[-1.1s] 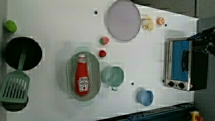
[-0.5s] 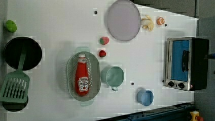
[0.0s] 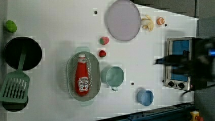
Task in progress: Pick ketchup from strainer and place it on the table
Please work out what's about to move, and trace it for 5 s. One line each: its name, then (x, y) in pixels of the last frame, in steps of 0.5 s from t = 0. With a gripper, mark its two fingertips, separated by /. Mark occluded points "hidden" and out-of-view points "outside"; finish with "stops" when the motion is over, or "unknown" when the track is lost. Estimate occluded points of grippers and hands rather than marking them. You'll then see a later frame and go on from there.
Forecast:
red ketchup bottle: (82, 76) (82, 76) (82, 76) (82, 76) (82, 76) (80, 76) (80, 75) (91, 70) (115, 60) (149, 41) (171, 41)
black robot gripper: (154, 62)/(172, 70) (107, 81)/(127, 85) (83, 89)/(99, 92) (76, 89)/(91, 90) (74, 85)/(88, 86) (72, 84)/(86, 84) (72, 82)/(85, 84) (81, 78)/(94, 81) (105, 67)/(118, 70) (141, 44)/(152, 51) (165, 41)/(176, 50)

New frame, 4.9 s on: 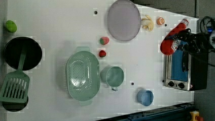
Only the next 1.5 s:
red ketchup bottle: (173, 38) (165, 51) (151, 59) (142, 62)
black robot gripper: (166, 38)/(178, 47) (161, 51)/(169, 59) (146, 58)/(155, 66) (136, 62)/(145, 69)

